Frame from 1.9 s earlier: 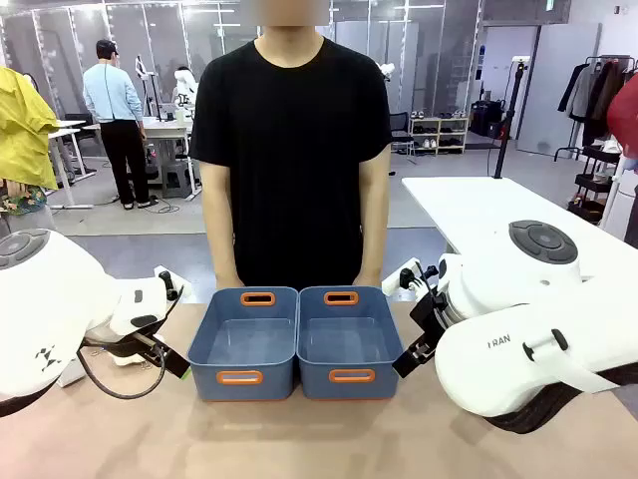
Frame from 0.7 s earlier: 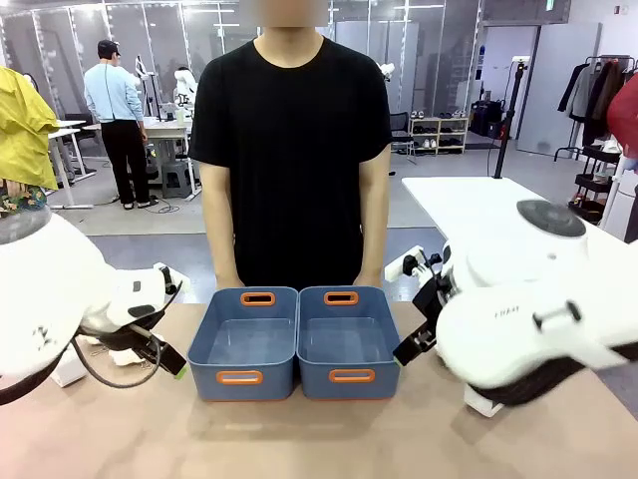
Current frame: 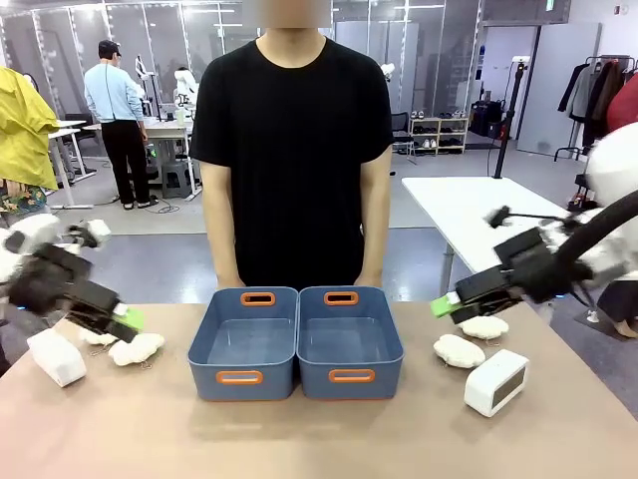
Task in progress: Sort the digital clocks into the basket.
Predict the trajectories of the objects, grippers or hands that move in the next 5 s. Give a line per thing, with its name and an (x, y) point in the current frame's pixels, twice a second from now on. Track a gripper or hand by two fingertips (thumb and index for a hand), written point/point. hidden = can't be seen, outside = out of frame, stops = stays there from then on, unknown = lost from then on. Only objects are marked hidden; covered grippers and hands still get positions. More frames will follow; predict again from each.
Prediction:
white plush keychain: (483, 325) (483, 325) (483, 325) (482, 326) (455, 316) (396, 273) (351, 318) (336, 345) stops
hand on the left: (240, 301)/(234, 312) (244, 300)/(238, 311) (252, 296)/(246, 307) (266, 291)/(260, 302) (277, 289)/(270, 300) (282, 290)/(274, 301) (261, 293)/(254, 303) (235, 302)/(229, 312) (234, 305)/(229, 315) (234, 304)/(228, 315) (225, 293)/(217, 304)
hand on the right: (358, 298)/(364, 309) (361, 297)/(367, 308) (394, 281)/(401, 291) (439, 307)/(463, 316) (435, 315)/(458, 330) (381, 266)/(390, 280) (334, 309)/(338, 329) (340, 281)/(339, 301) (372, 282)/(377, 291) (364, 291)/(370, 300) (378, 296)/(386, 305)
robot's left gripper: (145, 328)/(137, 338) (24, 312)/(39, 333) outside outside outside outside outside (46, 286)/(0, 313) (85, 307)/(40, 329) (72, 343)/(25, 364) (62, 360)/(39, 370)
robot's right gripper: (451, 320)/(433, 311) (563, 341)/(563, 312) outside outside stops

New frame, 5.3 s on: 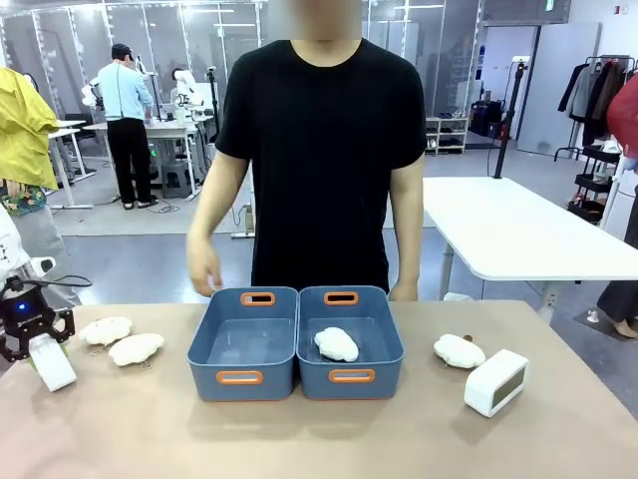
white digital clock: (52, 362) (38, 354) (23, 343) (27, 343) (28, 341) (28, 341) (31, 339) (43, 331) (98, 312) (211, 307) (241, 319)
white plush keychain: (137, 348) (126, 337) (114, 322) (196, 285) (312, 299) (358, 336) stops
hand on the left: (218, 284)/(209, 295) (164, 309)/(150, 321) (132, 323)/(113, 335) (216, 282)/(203, 293) (332, 298)/(318, 312) (381, 345)/(364, 354) (356, 323)/(342, 331) (300, 285)/(288, 296) (227, 303)/(219, 313) (265, 296)/(258, 306) (278, 289)/(271, 300)
hand on the right: (391, 299)/(400, 308) (383, 296)/(391, 305) (378, 292)/(386, 302) (386, 296)/(395, 302) (396, 298)/(404, 301) (407, 294)/(411, 300) (395, 291)/(399, 300) (372, 290)/(380, 300) (371, 290)/(379, 300) (380, 291)/(388, 300) (394, 298)/(402, 304)
robot's left gripper: (55, 361)/(45, 366) (53, 336)/(25, 346) (43, 338)/(15, 348) (47, 336)/(19, 346) (47, 336)/(19, 346) (47, 336)/(19, 346) (47, 336)/(19, 346) (64, 323)/(37, 332) (121, 312)/(93, 314) (229, 303)/(203, 307) (258, 317)/(235, 319)

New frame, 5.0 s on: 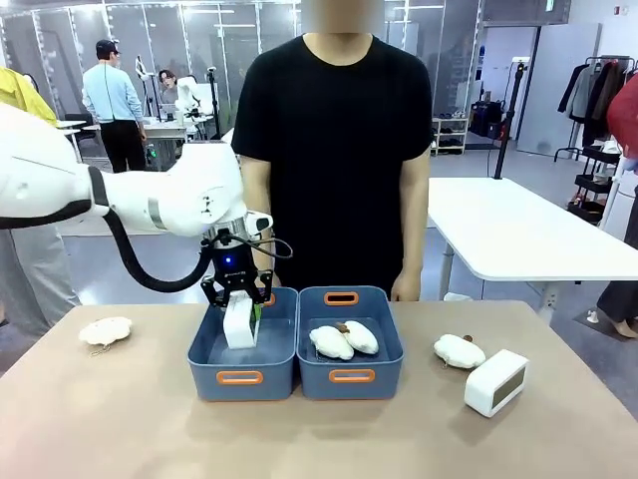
white digital clock: (241, 319) (237, 337) stops
white plush keychain: (460, 351) (460, 351) (460, 351) (467, 348) (478, 344) (463, 333) (483, 291) (429, 222) (350, 308) (344, 347) (348, 350)
hand on the left: (278, 289)/(271, 300) (293, 289)/(284, 300) (288, 289)/(280, 300) (286, 288)/(278, 299) (290, 288)/(282, 299) (290, 287)/(282, 298) (283, 290)/(275, 301) (264, 292)/(258, 302) (248, 294)/(241, 304) (245, 292)/(239, 303) (261, 291)/(254, 302)
hand on the right: (394, 298)/(402, 304) (413, 295)/(422, 302) (432, 318)/(456, 333) (441, 337)/(456, 342) (454, 336)/(473, 342) (444, 327)/(473, 345) (467, 291)/(495, 303) (412, 210)/(438, 224) (334, 298)/(345, 319) (319, 341)/(329, 359) (323, 303)/(328, 320)
robot's left gripper: (258, 317)/(235, 319) (252, 335)/(230, 336) (258, 330)/(219, 331) (257, 314)/(217, 316) (247, 309)/(204, 310) (192, 260)/(156, 276) (76, 228)/(65, 262) outside stops

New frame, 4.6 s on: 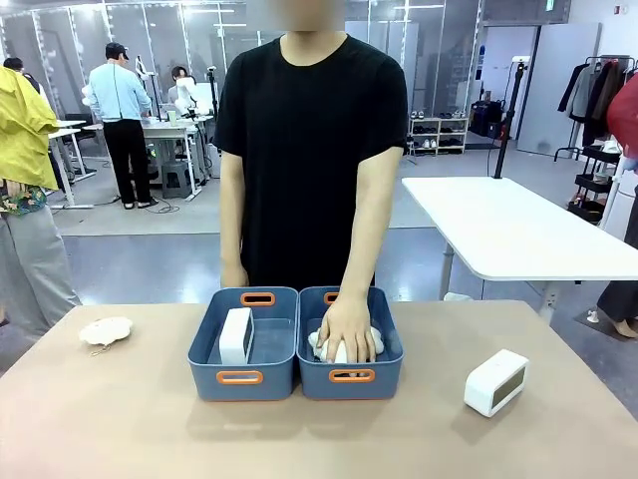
white digital clock: (496, 382) (496, 382) (496, 382) (496, 382) (496, 382) (496, 382) (496, 382) (495, 383) (492, 372) (459, 304) (442, 297)
white plush keychain: (106, 330) (106, 330) (106, 330) (106, 330) (106, 330) (106, 330) (106, 330) (106, 330) (106, 330) (132, 335) (364, 273)
hand on the left: (245, 291)/(239, 302) (264, 291)/(258, 302) (289, 295)/(281, 305) (285, 297)/(278, 307) (278, 297)/(272, 307) (273, 296)/(267, 305) (268, 295)/(262, 304) (171, 285)/(157, 289) (137, 328)/(96, 327) (154, 323)/(118, 337) (368, 249)/(375, 274)
hand on the right: (319, 345)/(330, 362) (324, 293)/(327, 310) (378, 286)/(378, 295) (401, 289)/(403, 296) (399, 291)/(403, 298) (393, 293)/(399, 301) (388, 295)/(395, 303) (398, 298)/(406, 306) (379, 295)/(387, 304) (370, 293)/(378, 302) (383, 293)/(390, 301)
robot's right gripper: outside outside/(633, 312) (550, 336)/(507, 293) (552, 361)/(501, 329) (553, 366)/(503, 334) (528, 384)/(485, 352) (516, 389)/(476, 364) (496, 403)/(485, 398) (503, 392)/(477, 380) (459, 322)/(432, 309) (445, 314)/(418, 300)

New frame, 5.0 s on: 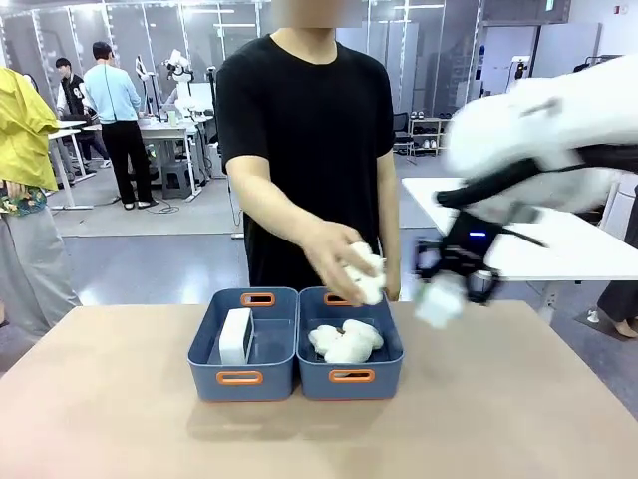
white digital clock: (442, 297) (582, 347) (636, 378) (636, 386) (636, 386) (569, 334) (452, 299) (341, 283) (283, 292) (272, 314) (267, 333)
white plush keychain: (364, 273) (439, 269) (400, 310) (356, 331) (374, 336) (380, 339) stops
hand on the left: (368, 249)/(375, 274) (447, 256)/(454, 268) (412, 304)/(418, 318) (370, 318)/(357, 334) (321, 292)/(310, 304) (256, 298)/(250, 308) (246, 302)/(240, 312) (245, 301)/(239, 311) (245, 298)/(239, 308) (265, 293)/(259, 303) (282, 290)/(275, 301)
hand on the right: (383, 293)/(390, 301) (388, 296)/(395, 301) (393, 298)/(400, 302) (398, 298)/(405, 303) (402, 298)/(409, 304) (372, 288)/(381, 297) (376, 281)/(384, 291) (370, 286)/(378, 296) (365, 293)/(373, 303) (378, 296)/(386, 305) (393, 297)/(401, 306)
robot's right gripper: (445, 314)/(418, 300) (628, 380)/(596, 351) outside/(628, 384) outside/(626, 390) outside/(625, 390) (583, 360)/(552, 348) (453, 302)/(427, 299) (339, 294)/(313, 293) (279, 302)/(253, 295) (280, 327)/(257, 321) (286, 332)/(250, 323)

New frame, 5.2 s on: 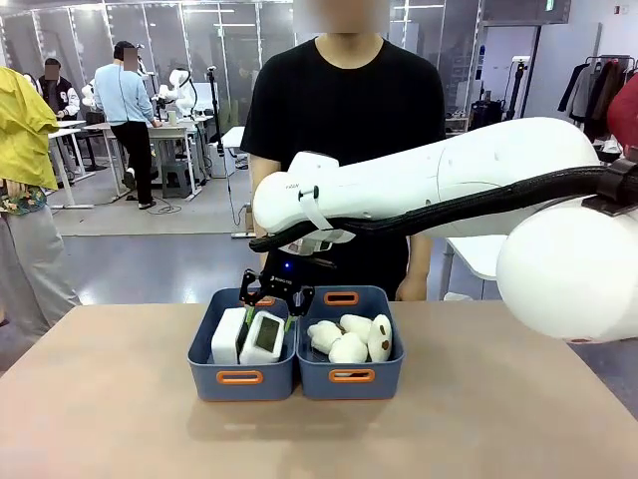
hand on the left: (285, 290)/(278, 301) (249, 292)/(242, 303) (240, 295)/(234, 305) (244, 297)/(238, 307) (249, 297)/(243, 307) stops
hand on the right: (398, 297)/(406, 306) (362, 293)/(369, 304) (358, 294)/(365, 304) (363, 294)/(371, 304) stops
robot's right gripper: (283, 330)/(250, 321) (290, 324)/(249, 314) (289, 327)/(248, 317) (289, 327)/(248, 317) (292, 307)/(251, 290) (345, 283)/(319, 244) (449, 304)/(446, 252) (545, 290)/(558, 233) (581, 283)/(597, 225) (576, 285)/(591, 227) (576, 285)/(591, 227)

